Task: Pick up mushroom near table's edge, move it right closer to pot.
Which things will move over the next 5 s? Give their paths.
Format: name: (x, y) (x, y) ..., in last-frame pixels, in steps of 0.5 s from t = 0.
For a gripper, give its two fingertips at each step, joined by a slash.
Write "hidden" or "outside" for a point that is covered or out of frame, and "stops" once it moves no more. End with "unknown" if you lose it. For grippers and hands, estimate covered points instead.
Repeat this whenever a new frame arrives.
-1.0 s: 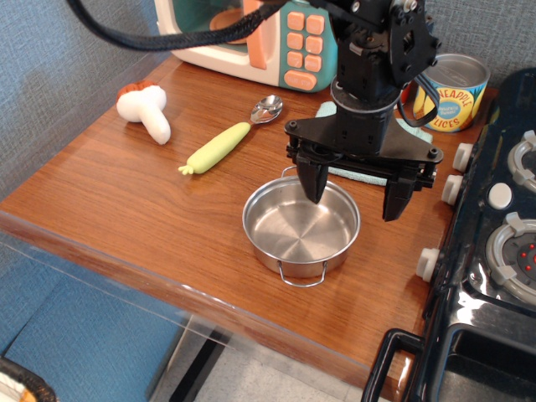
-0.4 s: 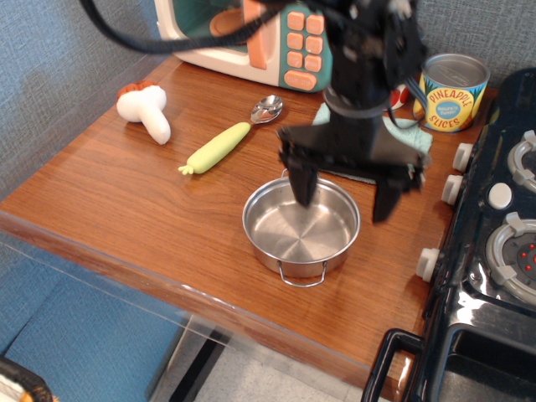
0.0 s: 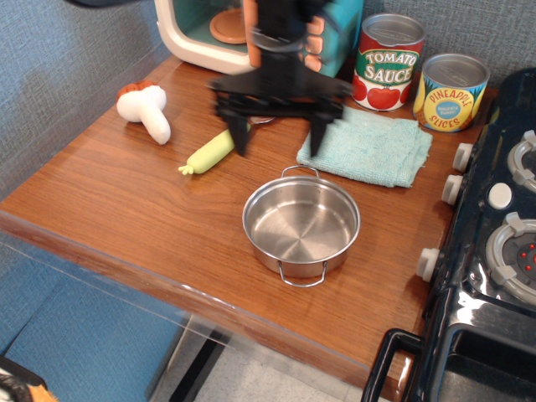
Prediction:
white and brown toy mushroom: (145, 109) (145, 109) (145, 109) (145, 109) (147, 109) (176, 110) (209, 135) (218, 196) (198, 224) (196, 233) (196, 234)
black robot gripper: (241, 155)/(314, 157) (153, 147)/(217, 137) (132, 138)/(189, 125) (134, 136)/(184, 125) (148, 140)/(177, 136) (175, 140)/(198, 137) (200, 164)/(226, 164) (207, 227)/(233, 229) (186, 255)/(211, 259) (170, 253)/(215, 256) (173, 234)/(245, 244)

